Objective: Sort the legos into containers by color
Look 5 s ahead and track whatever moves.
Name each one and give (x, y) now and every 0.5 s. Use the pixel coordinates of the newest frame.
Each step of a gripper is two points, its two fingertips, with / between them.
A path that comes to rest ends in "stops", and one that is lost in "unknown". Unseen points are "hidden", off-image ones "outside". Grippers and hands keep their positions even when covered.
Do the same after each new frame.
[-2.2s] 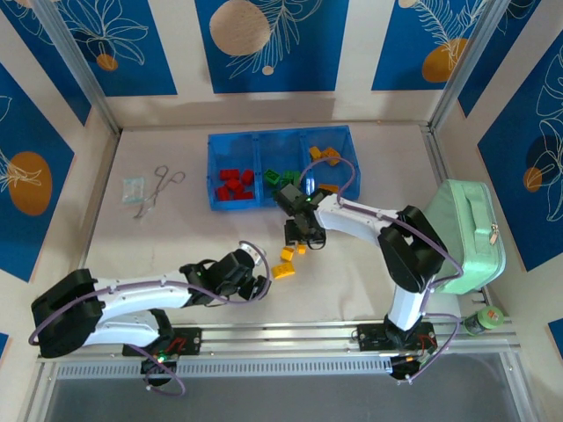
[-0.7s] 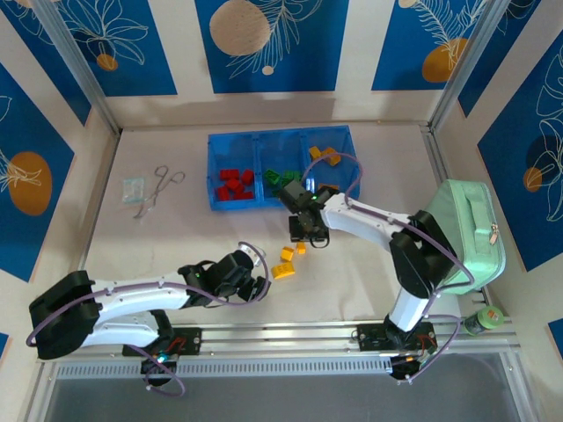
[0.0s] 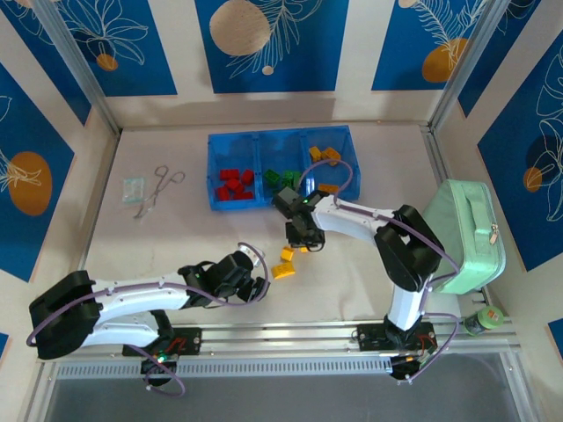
small yellow lego brick: (303, 247) (327, 174) (318, 174) hidden (316, 174) (316, 174) (316, 174) hidden hidden (316, 171) (316, 171)
square yellow lego brick: (287, 254) (287, 254) (287, 254) (287, 254) (287, 254) hidden hidden hidden hidden hidden (335, 168)
robot's left gripper: (247, 273)/(265, 283) (247, 273)/(265, 283) (245, 272)/(263, 283) (250, 272)/(268, 283) (251, 271)/(269, 282) (251, 271)/(269, 282) (250, 272)/(269, 283) (252, 272)/(270, 283) (256, 269)/(274, 282) (257, 267)/(277, 281) (268, 267)/(287, 283)
robot's right gripper: (302, 242)/(308, 242) (328, 181)/(335, 182) (311, 171)/(333, 172) (287, 220)/(309, 215) (278, 251)/(299, 246) (284, 256)/(297, 254) (289, 252)/(298, 250) (318, 215)/(327, 215) (333, 173)/(341, 174) (324, 172)/(345, 174) (331, 198)/(356, 200)

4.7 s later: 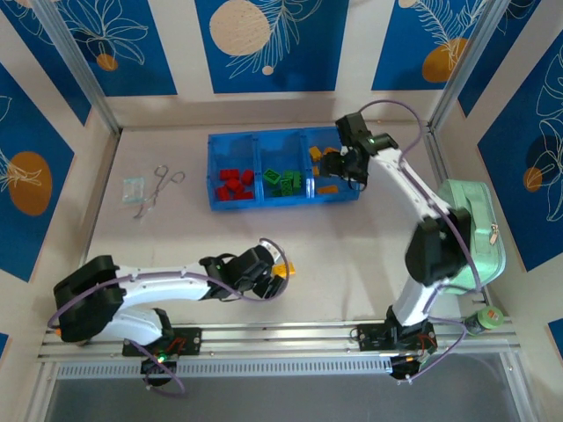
long yellow lego brick: (283, 271) (284, 271) (288, 270) (296, 258) (315, 210) (329, 172) (336, 171) (341, 180) stops
robot's left gripper: (261, 267)/(280, 281) (270, 267)/(288, 284) (279, 267)/(291, 280) (287, 264)/(295, 271) (311, 215)/(319, 221) (320, 177)/(328, 182) (326, 166)/(335, 170) (320, 161)/(342, 173) (295, 151)/(320, 166) (234, 170)/(265, 185) (181, 192)/(216, 199)
robot's right gripper: (328, 173)/(351, 176) (335, 209)/(360, 212) (341, 224)/(366, 228) (344, 234)/(368, 240) (348, 242)/(372, 248) (348, 246)/(372, 252) (346, 248)/(369, 254) (344, 249)/(368, 254) (345, 235)/(371, 238) (340, 197)/(369, 195) (360, 197)/(391, 195)

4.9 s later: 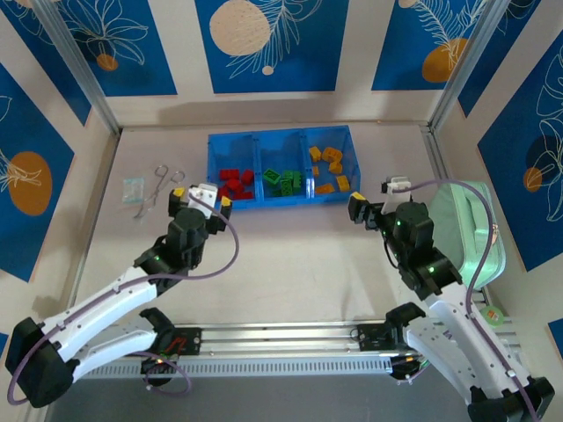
robot's left gripper: (185, 190)/(220, 197) (167, 214)/(200, 218) (155, 227)/(189, 228) (145, 233)/(180, 229) (143, 232)/(178, 227) (140, 230)/(175, 224) (141, 227)/(175, 220) (141, 225)/(174, 218) (137, 220)/(169, 211) (144, 214)/(175, 206) (160, 208)/(192, 208)
robot's right gripper: (358, 194)/(389, 192) (370, 219)/(404, 222) (373, 229)/(406, 234) (380, 228)/(413, 236) (375, 223)/(407, 229) (366, 212)/(397, 215) (363, 201)/(394, 203) (366, 201)/(396, 203) (365, 198)/(394, 201) (358, 197)/(387, 197) (355, 199)/(384, 197)

